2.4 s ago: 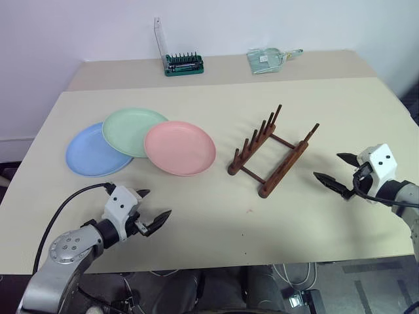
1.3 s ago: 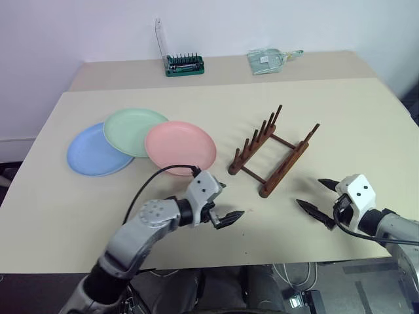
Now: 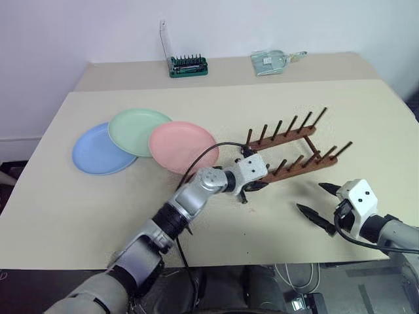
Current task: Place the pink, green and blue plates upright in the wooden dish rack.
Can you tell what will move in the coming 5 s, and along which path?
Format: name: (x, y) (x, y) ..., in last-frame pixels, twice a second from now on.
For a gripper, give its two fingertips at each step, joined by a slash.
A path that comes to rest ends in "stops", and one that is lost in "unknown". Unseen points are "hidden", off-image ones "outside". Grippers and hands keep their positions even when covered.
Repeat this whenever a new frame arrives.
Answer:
wooden dish rack: (293, 149) (294, 152) (289, 154) (286, 151) (283, 144) (280, 139) stops
pink plate: (184, 148) (187, 143) (186, 142) (185, 143) (185, 143) (185, 143) (185, 143) (185, 143) (184, 143) (201, 127) (209, 63)
left gripper: (264, 167)/(269, 183) (259, 160)/(268, 183) (255, 178)/(260, 191) (255, 179)/(259, 188) (258, 174)/(261, 181) (254, 164)/(258, 169) (179, 125)/(206, 135) (151, 149)/(173, 152) (164, 154)/(169, 156) (170, 141)/(175, 142) (171, 88)/(176, 88)
right gripper: (318, 184)/(296, 203) (323, 188)/(307, 201) (326, 186)/(322, 191) (323, 178)/(321, 181) (319, 168)/(316, 172) (315, 163)/(310, 169) (306, 164)/(289, 185) (298, 157)/(282, 180) (297, 161)/(281, 184) (288, 148)/(273, 176) (235, 103)/(227, 139)

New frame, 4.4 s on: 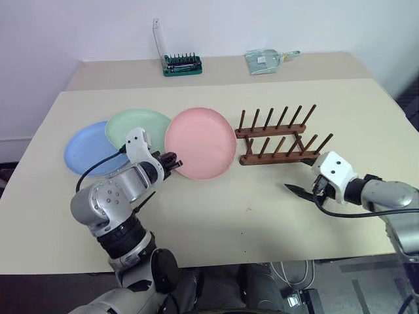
wooden dish rack: (280, 139) (280, 139) (280, 139) (280, 139) (280, 139) (280, 139) (280, 138) (279, 138) (274, 140) stops
pink plate: (200, 143) (206, 64) (221, 61) (263, 42) (314, 52) (334, 80) (335, 91) (333, 91) (326, 96) (323, 108) (320, 115)
left gripper: (171, 154)/(175, 155) (168, 88)/(174, 88) (181, 84)/(187, 84) (142, 47)/(149, 45) (159, 90)/(173, 92) (185, 135)/(202, 141) (190, 140)/(207, 147) (193, 143)/(209, 150) (194, 146)/(210, 153) (194, 148)/(210, 155) (188, 142)/(207, 149)
right gripper: (300, 160)/(284, 184) (240, 101)/(230, 143) (216, 114)/(217, 124) (250, 93)/(251, 100) (307, 87)/(310, 88) (339, 97)/(344, 96) (344, 101)/(348, 99) (343, 103)/(348, 101) (340, 105)/(344, 103) (341, 106)/(347, 104) (360, 79)/(374, 70)

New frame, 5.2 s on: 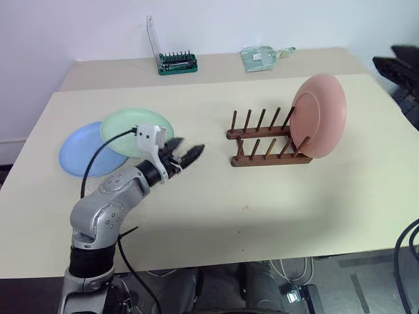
green plate: (138, 132) (138, 132) (140, 131) (160, 102) (211, 100) (214, 100) (216, 100) (235, 80) (282, 31) (277, 71) (280, 105)
blue plate: (95, 148) (95, 148) (93, 147) (92, 150) (90, 151) stops
left gripper: (183, 138)/(204, 145) (79, 136)/(113, 120) (97, 134)/(111, 130) (120, 102)/(124, 101) (166, 90)/(171, 89) (168, 91)/(173, 90) (168, 90)/(178, 88) (166, 101)/(183, 101) (167, 134)/(185, 143) (187, 154)/(202, 167) (189, 154)/(204, 168)
right gripper: (373, 59)/(391, 46) (244, 129)/(238, 171) (231, 152)/(226, 189) (223, 136)/(215, 172) (210, 114)/(207, 142) (211, 121)/(210, 144) (214, 130)/(215, 154) (234, 111)/(238, 116) (281, 43)/(286, 41) (282, 74)/(286, 73) (283, 97)/(288, 97)

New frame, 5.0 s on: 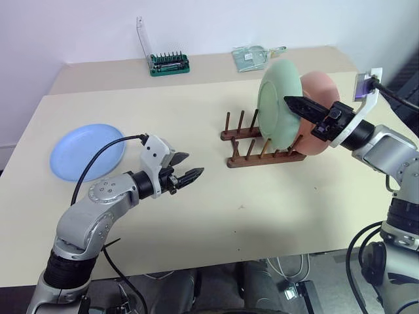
green plate: (280, 105) (281, 112) (286, 117) (283, 116) (277, 116) (274, 114) (273, 114) (272, 114) (272, 114) (272, 114) (276, 116)
blue plate: (88, 152) (89, 151) (93, 148) (116, 138) (205, 90) (211, 80) (230, 39) (247, 56) (241, 96) (238, 118) (243, 119)
left gripper: (189, 154)/(204, 168) (79, 151)/(108, 145) (31, 170)/(59, 154) (84, 150)/(90, 150) (160, 83)/(165, 83) (159, 91)/(166, 91) (147, 111)/(159, 112) (161, 129)/(174, 134) (179, 146)/(190, 154) (188, 156)/(198, 164) (167, 164)/(177, 171)
right gripper: (283, 97)/(288, 97) (240, 105)/(236, 127) (207, 133)/(202, 164) (205, 145)/(200, 175) (198, 118)/(198, 150) (205, 113)/(209, 119) (226, 40)/(231, 42) (244, 40)/(249, 40) (237, 80)/(242, 79) (234, 78)/(251, 70) (306, 155)/(321, 142)

